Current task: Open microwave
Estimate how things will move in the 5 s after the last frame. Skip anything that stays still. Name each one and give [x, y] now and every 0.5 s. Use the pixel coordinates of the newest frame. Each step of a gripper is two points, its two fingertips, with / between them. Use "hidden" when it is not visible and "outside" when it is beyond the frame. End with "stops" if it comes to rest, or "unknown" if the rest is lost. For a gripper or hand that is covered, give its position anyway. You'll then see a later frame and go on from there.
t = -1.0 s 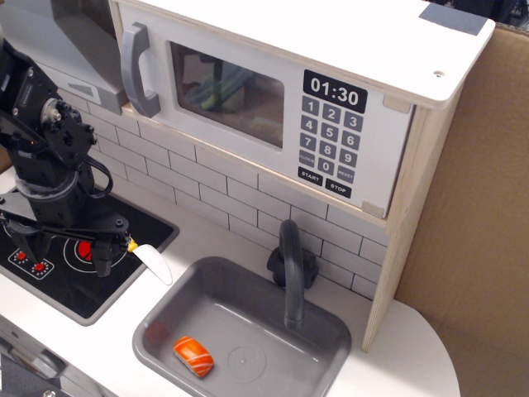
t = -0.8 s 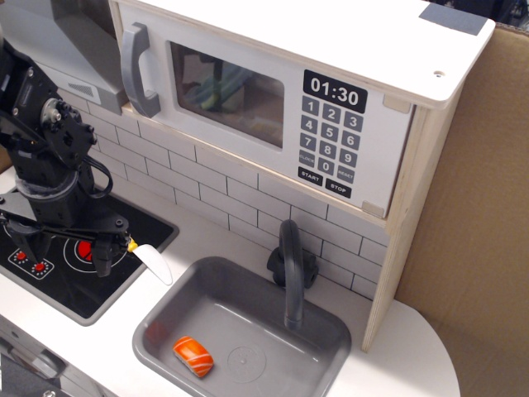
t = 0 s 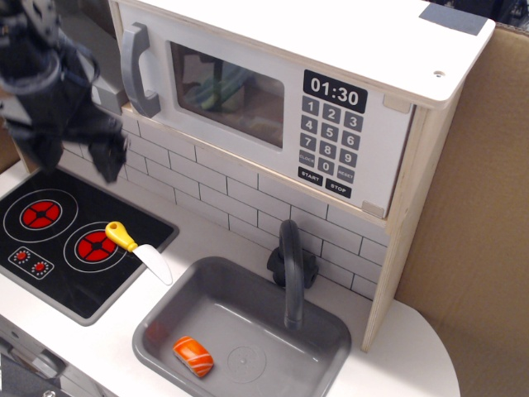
white microwave door: [263, 110] [263, 110] [263, 110] [263, 110] [263, 110] [247, 123] [243, 127] [243, 127] [243, 127] [242, 128] [236, 136]
black robot gripper: [47, 170]/[111, 182] [68, 117]/[129, 126] [97, 96]/[154, 105] [109, 85]/[147, 93] [117, 87]/[137, 91] [86, 121]/[114, 128] [14, 141]/[77, 148] [38, 69]/[110, 65] [77, 25]/[146, 22] [60, 18]/[128, 17] [36, 65]/[101, 66]

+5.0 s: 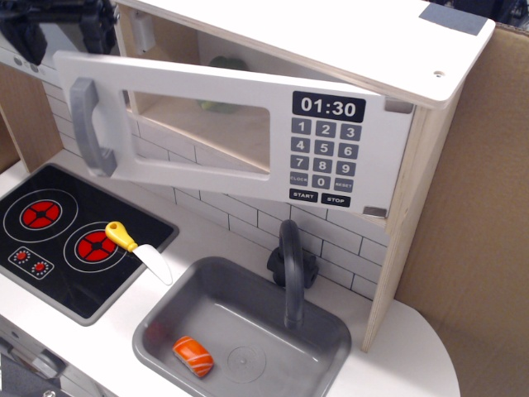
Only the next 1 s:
white microwave door: [236, 136] [221, 169] [212, 213]
black robot gripper: [36, 65]/[101, 66] [63, 141]/[135, 154] [163, 184]/[241, 205]

